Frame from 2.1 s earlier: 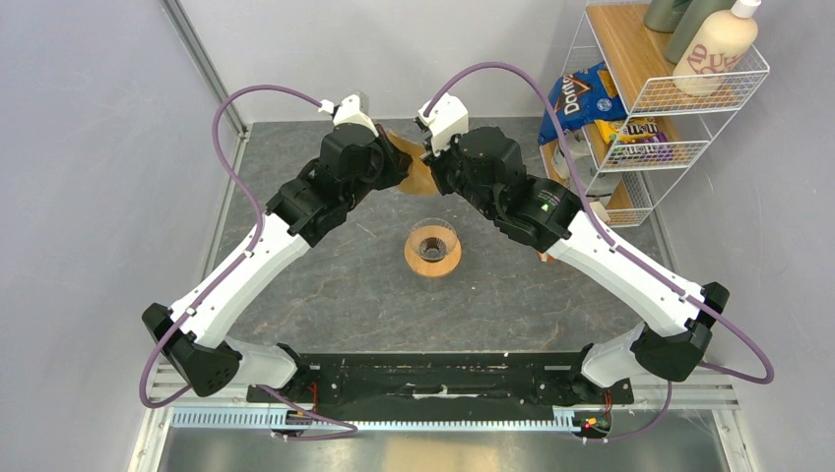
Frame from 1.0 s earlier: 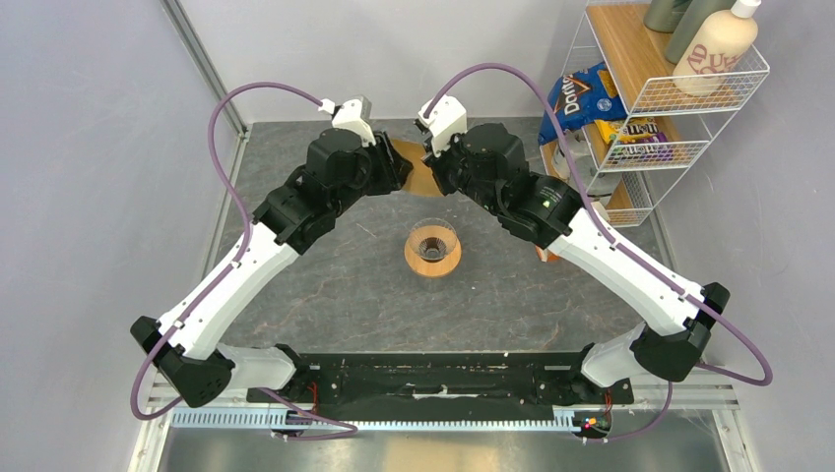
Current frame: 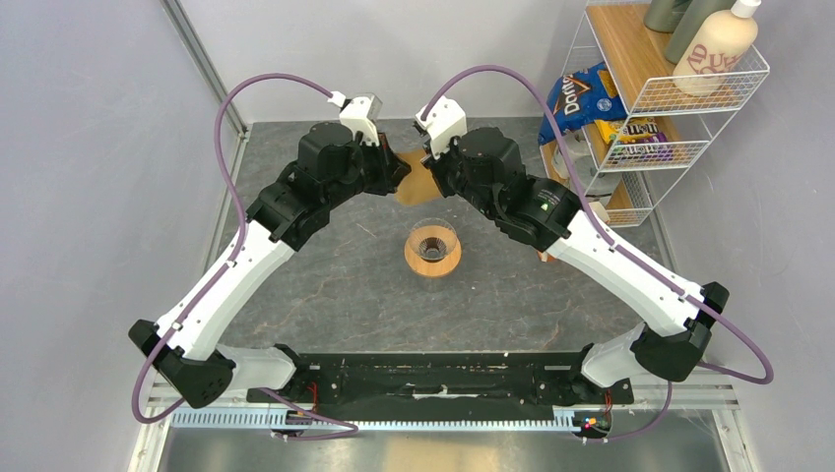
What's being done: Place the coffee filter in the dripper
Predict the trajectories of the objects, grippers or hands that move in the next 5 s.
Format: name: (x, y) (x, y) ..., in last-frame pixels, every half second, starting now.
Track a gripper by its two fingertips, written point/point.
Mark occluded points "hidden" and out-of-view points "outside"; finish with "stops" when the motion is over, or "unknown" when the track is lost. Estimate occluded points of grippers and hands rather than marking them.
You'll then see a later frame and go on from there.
brown paper coffee filter: (417, 177) (417, 178) (417, 178) (414, 173) (411, 152) (415, 149) (417, 153) (421, 156) (418, 157) (414, 155) (410, 156)
robot's left gripper: (410, 167)/(410, 167) (400, 165)/(412, 167) (402, 166)/(422, 174) (409, 167)/(409, 167) (401, 138)/(401, 138) (405, 139)/(405, 139) (402, 152)/(410, 152) (389, 148)/(411, 151) (400, 145)/(413, 148) (419, 147)/(419, 147) (413, 146)/(413, 146)
robot's right gripper: (432, 156)/(432, 156) (426, 162)/(426, 162) (426, 172)/(426, 172) (424, 164)/(427, 161) (424, 153)/(451, 139) (436, 139)/(436, 139) (431, 142)/(431, 142) (432, 143)/(432, 143) (429, 145)/(429, 145) (423, 144)/(423, 144) (421, 150)/(434, 143)

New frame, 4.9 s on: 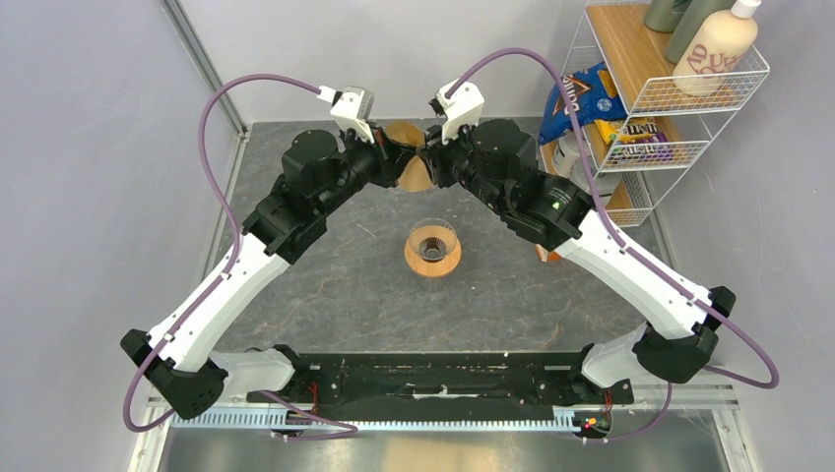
brown paper coffee filter: (410, 155) (412, 158) (416, 157) (420, 157) (421, 158) (420, 160) (419, 162) (421, 166) (422, 169) (418, 167) (414, 165)
robot's left gripper: (415, 147)/(415, 147) (410, 146)/(410, 146) (414, 147)/(414, 147) (394, 148)/(414, 151) (397, 148)/(411, 150) (401, 148)/(417, 151) (398, 145)/(413, 149) (391, 151)/(420, 160) (392, 153)/(414, 159) (414, 154)/(416, 155) (411, 151)/(411, 151)
robot's right gripper: (421, 148)/(430, 142) (430, 152)/(449, 141) (428, 142)/(428, 142) (433, 137)/(433, 137) (426, 143)/(426, 143) (427, 144)/(427, 144) (429, 149)/(429, 149) (433, 148)/(433, 148) (431, 149)/(431, 149) (428, 154)/(428, 154) (426, 150)/(441, 141)

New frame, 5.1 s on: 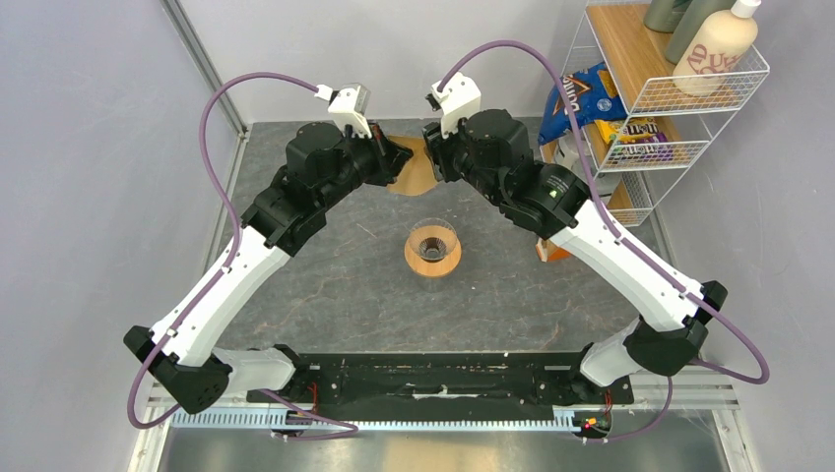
brown paper coffee filter: (412, 164) (416, 162) (419, 159) (419, 156) (431, 160) (445, 181) (460, 232) (451, 223) (450, 223) (450, 232) (454, 242)
robot's left gripper: (411, 151)/(411, 151) (416, 149)/(416, 149) (419, 147)/(419, 147) (421, 145)/(421, 145) (422, 147)/(428, 147) (387, 169)/(407, 191) (380, 218)/(383, 255) (419, 208)/(423, 239) (424, 201)/(430, 232) (424, 225)/(424, 230) (424, 229)/(424, 249)
robot's right gripper: (428, 147)/(443, 138) (431, 144)/(431, 144) (422, 147)/(422, 147) (429, 143)/(430, 143) (435, 148)/(435, 148) (445, 162)/(445, 162) (445, 218)/(445, 218) (436, 213)/(436, 213) (437, 207)/(437, 207) (438, 215)/(438, 215) (439, 223)/(439, 223)

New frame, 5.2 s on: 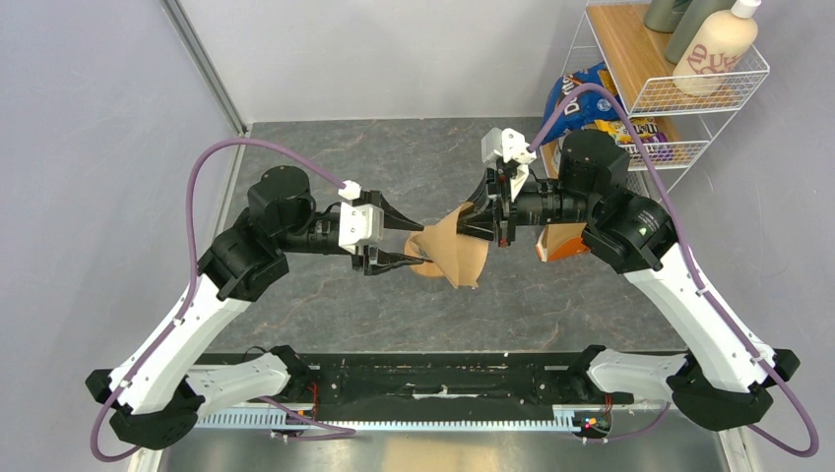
brown paper coffee filter: (455, 246) (458, 246) (460, 242) (459, 233) (454, 228) (443, 232) (432, 233) stops
robot's left gripper: (425, 230)/(424, 259) (433, 240)/(430, 266) (437, 253)/(437, 253) (403, 224)/(409, 266) (355, 190)/(375, 198) (349, 188)/(369, 193) (349, 187)/(369, 191) (377, 206)/(385, 212) (433, 229)/(436, 232) (455, 226)/(458, 225) (456, 235)/(459, 232)
robot's right gripper: (440, 225)/(440, 225) (441, 231)/(441, 231) (439, 233)/(439, 233) (448, 216)/(448, 216) (449, 226)/(449, 226) (444, 232)/(444, 232) (432, 229)/(445, 216) (455, 216)/(474, 195) (478, 227)/(498, 209) stops

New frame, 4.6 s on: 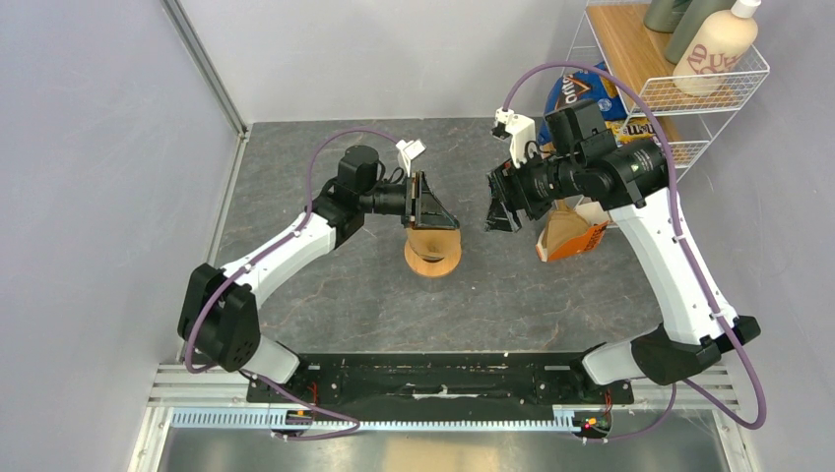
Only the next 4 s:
robot's left gripper: (455, 226)/(459, 224) (456, 235)/(459, 233) (436, 212)/(438, 211) (423, 230)/(425, 228) (420, 237)/(423, 235) (420, 240)/(423, 237) (418, 228)/(422, 227) (376, 188)/(388, 191) (319, 212)/(349, 216)
robot's right gripper: (485, 225)/(506, 208) (483, 229)/(503, 212) (460, 226)/(468, 223) (440, 225)/(446, 225) (441, 230)/(447, 230) (440, 233)/(445, 233) (437, 219)/(442, 219) (467, 199)/(476, 192) (526, 228)/(561, 223)

